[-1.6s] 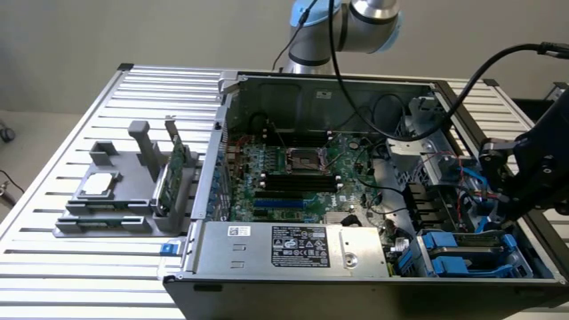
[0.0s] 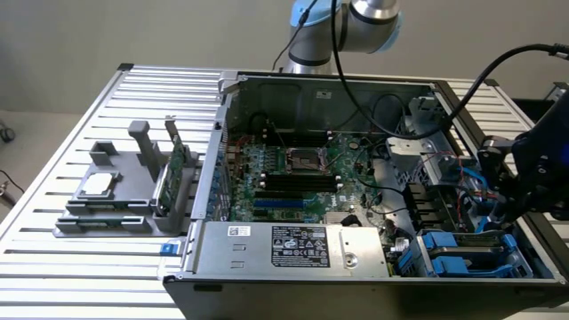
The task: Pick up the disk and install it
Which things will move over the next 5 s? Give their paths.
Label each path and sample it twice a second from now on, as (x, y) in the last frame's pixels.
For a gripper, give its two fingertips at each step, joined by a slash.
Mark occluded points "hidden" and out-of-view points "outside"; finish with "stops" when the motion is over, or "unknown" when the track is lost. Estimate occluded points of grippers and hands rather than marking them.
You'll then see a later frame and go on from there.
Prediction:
gripper: (513, 220)/(504, 216) (510, 217)/(501, 213) (512, 218)/(503, 214) (515, 223)/(506, 219) (517, 227)/(508, 223) (518, 229)/(509, 225) (521, 230)/(512, 225) (522, 231)/(513, 226) (522, 231)/(514, 226) (524, 234)/(515, 228) (522, 236)/(514, 230)

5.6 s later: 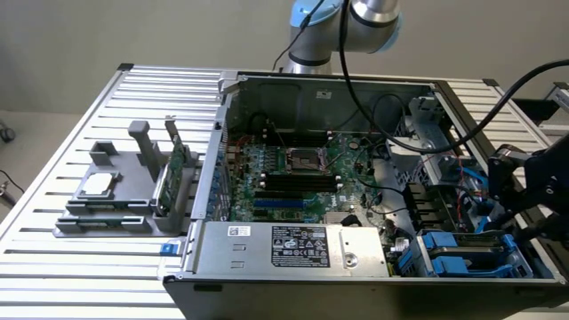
gripper: (522, 241)/(505, 228) (521, 240)/(500, 225) (518, 236)/(498, 220) (516, 236)/(497, 220) (516, 238)/(497, 222) (514, 240)/(496, 224) (512, 240)/(494, 224) stops

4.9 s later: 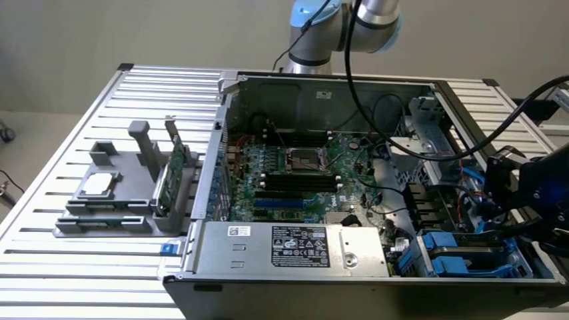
blue disk caddy handle: (484, 221) (484, 221) (484, 221) (484, 220) (484, 219) (483, 219) (481, 222) (480, 226) (479, 230) stops
gripper: (510, 237)/(494, 221) (512, 237)/(495, 220) (511, 237)/(495, 220) (506, 234)/(496, 224) (502, 232)/(497, 226) (500, 230)/(495, 225) (495, 227)/(490, 222) (490, 225)/(486, 220) (487, 225)/(483, 220) (483, 226)/(478, 220) (479, 228)/(474, 223)

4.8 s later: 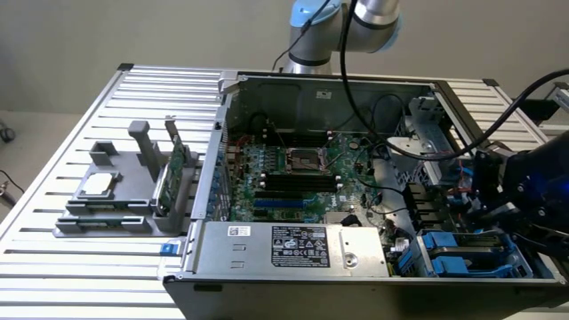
gripper: (480, 227)/(476, 222) (479, 226)/(474, 221) (481, 224)/(476, 219) (482, 225)/(478, 220) (484, 226)/(480, 220) (486, 228)/(482, 222) (489, 232)/(485, 226) (491, 235)/(487, 229) stops

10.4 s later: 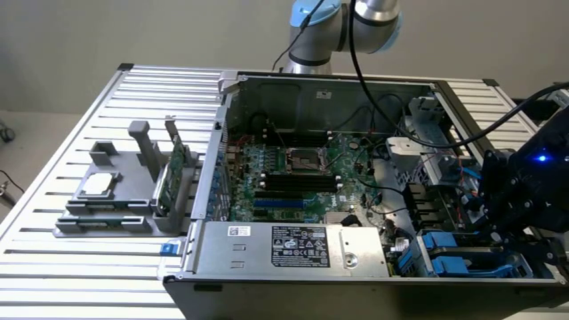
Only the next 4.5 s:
gripper: (486, 241)/(483, 235) (486, 241)/(483, 236) (485, 242)/(482, 236) (484, 242)/(482, 236) (484, 242)/(481, 236) (484, 243)/(481, 237) (486, 246)/(480, 233) (490, 242)/(484, 230) (481, 241)/(475, 229) (469, 241)/(464, 228)

